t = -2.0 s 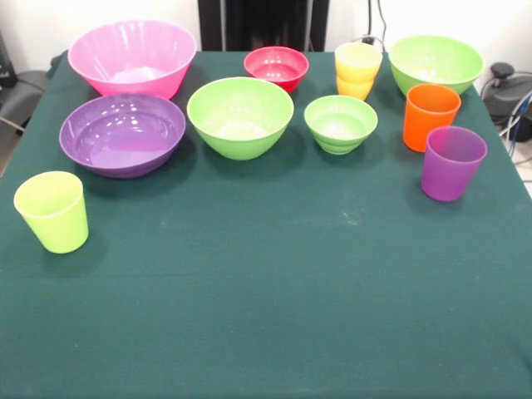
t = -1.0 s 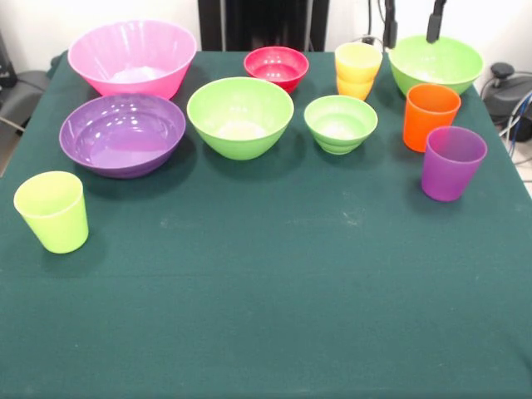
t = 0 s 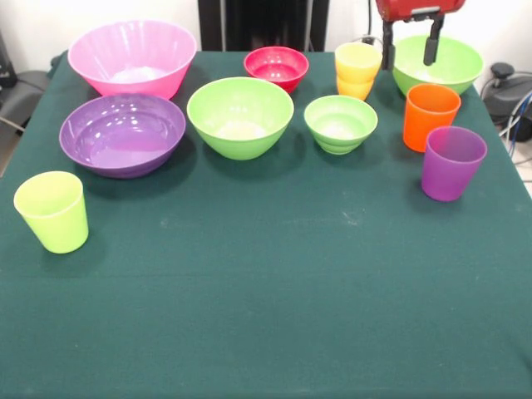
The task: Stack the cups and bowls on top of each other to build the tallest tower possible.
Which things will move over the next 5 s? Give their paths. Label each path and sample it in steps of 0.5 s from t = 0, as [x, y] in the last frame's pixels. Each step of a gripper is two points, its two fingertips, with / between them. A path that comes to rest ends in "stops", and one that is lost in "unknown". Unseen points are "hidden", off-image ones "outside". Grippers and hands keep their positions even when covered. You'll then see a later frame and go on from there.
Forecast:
gripper: [430, 63]/[399, 67] [420, 62]/[389, 66] [392, 69]/[362, 73] [368, 76]/[338, 79] [320, 87]/[290, 89] [306, 90]/[277, 92] [308, 90]/[279, 93] [311, 95]/[282, 98] [310, 95]/[282, 98] [301, 98]/[273, 100] [287, 101]/[260, 101]

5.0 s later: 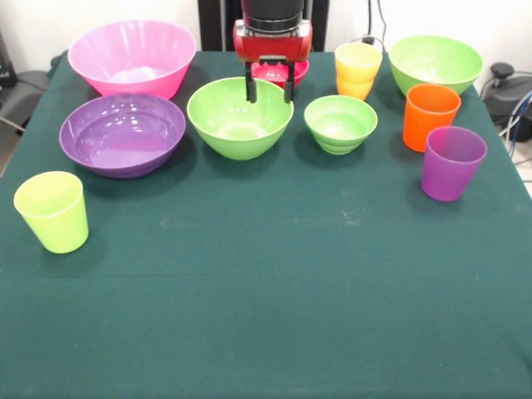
large green bowl: [240, 116] [240, 116] [240, 116] [240, 116] [241, 117] [244, 118] [246, 121] [241, 122] [228, 113] [228, 116] [230, 121]
small ribbed green bowl: [340, 124] [340, 124] [340, 124] [340, 124] [340, 124] [339, 123] [334, 119] [328, 116] [313, 121] [312, 128] [313, 129]
gripper: [287, 101]/[260, 101] [279, 108]/[252, 106] [279, 101]/[253, 96] [303, 84]/[278, 79] [315, 91]/[290, 86] [309, 107]/[286, 101] [300, 118]/[277, 112] [295, 123]/[272, 116] [281, 125]/[273, 123] [279, 124]/[274, 122] [277, 115]/[277, 115]

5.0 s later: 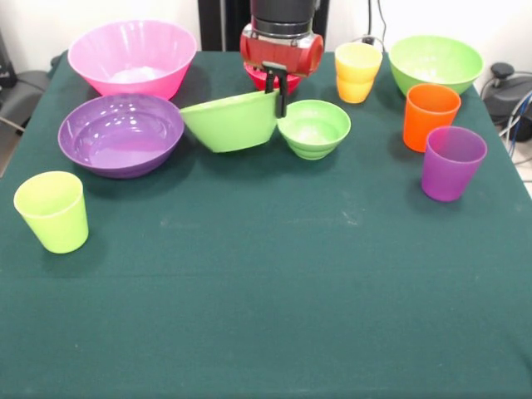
large green bowl: [230, 121] [240, 107] [258, 97] [274, 96] [275, 111] [275, 135] [273, 161] [280, 182] [288, 185] [288, 188] [288, 208]
gripper: [279, 113]/[279, 113] [290, 99]/[290, 99] [313, 90]/[313, 90] [330, 92]/[330, 92] [332, 107]/[332, 107] [334, 133]/[334, 133] [333, 159]/[333, 159] [341, 177]/[341, 177] [347, 178]/[347, 178] [347, 184]/[347, 184] [349, 206]/[349, 206]

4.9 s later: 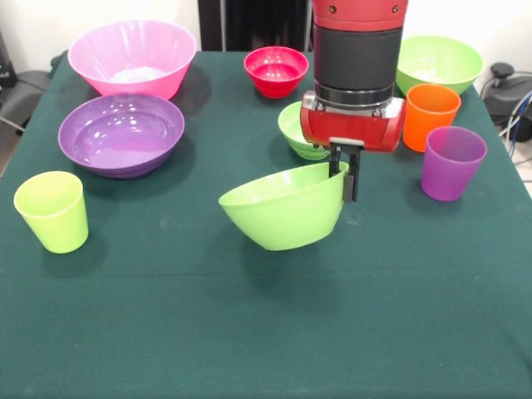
large green bowl: [286, 205] [294, 220] [302, 229] [313, 237] [315, 245] stops
gripper: [346, 200]/[346, 200] [354, 214]/[354, 214] [375, 219]/[339, 213] [376, 219]/[340, 213] [379, 216]/[342, 211] [386, 184]/[345, 180] [390, 128]/[349, 125] [379, 98]/[342, 94] [371, 80]/[339, 74] [352, 81]/[323, 74] [345, 106]/[317, 100]

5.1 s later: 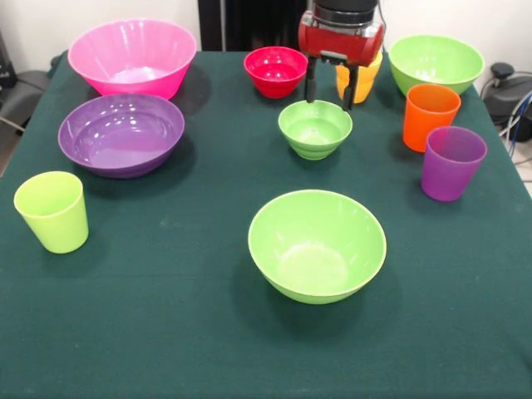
gripper: [345, 109]/[317, 103] [343, 111]/[315, 104] [331, 105]/[303, 98] [296, 104]/[270, 95] [298, 104]/[272, 96] [277, 109]/[252, 100] [232, 123]/[208, 114] [219, 136]/[196, 128] [214, 148]/[190, 141] [212, 134]/[188, 127] [205, 124]/[180, 117]

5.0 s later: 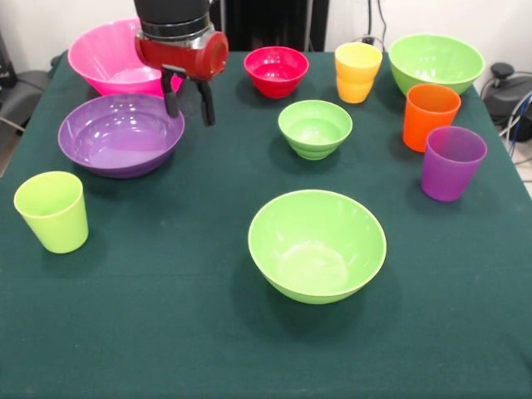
shallow purple bowl: [121, 136] [121, 136] [121, 136] [121, 136] [121, 136] [121, 136] [122, 136] [122, 136] [115, 137] [108, 140] [114, 141]
gripper: [205, 124]/[180, 117] [189, 136]/[164, 130] [183, 141]/[156, 136] [188, 149]/[161, 145] [193, 155]/[168, 151] [193, 155]/[168, 152] [184, 165]/[159, 162] [184, 166]/[159, 163] [167, 160]/[159, 159] [162, 159]/[154, 158] [155, 141]/[155, 141]

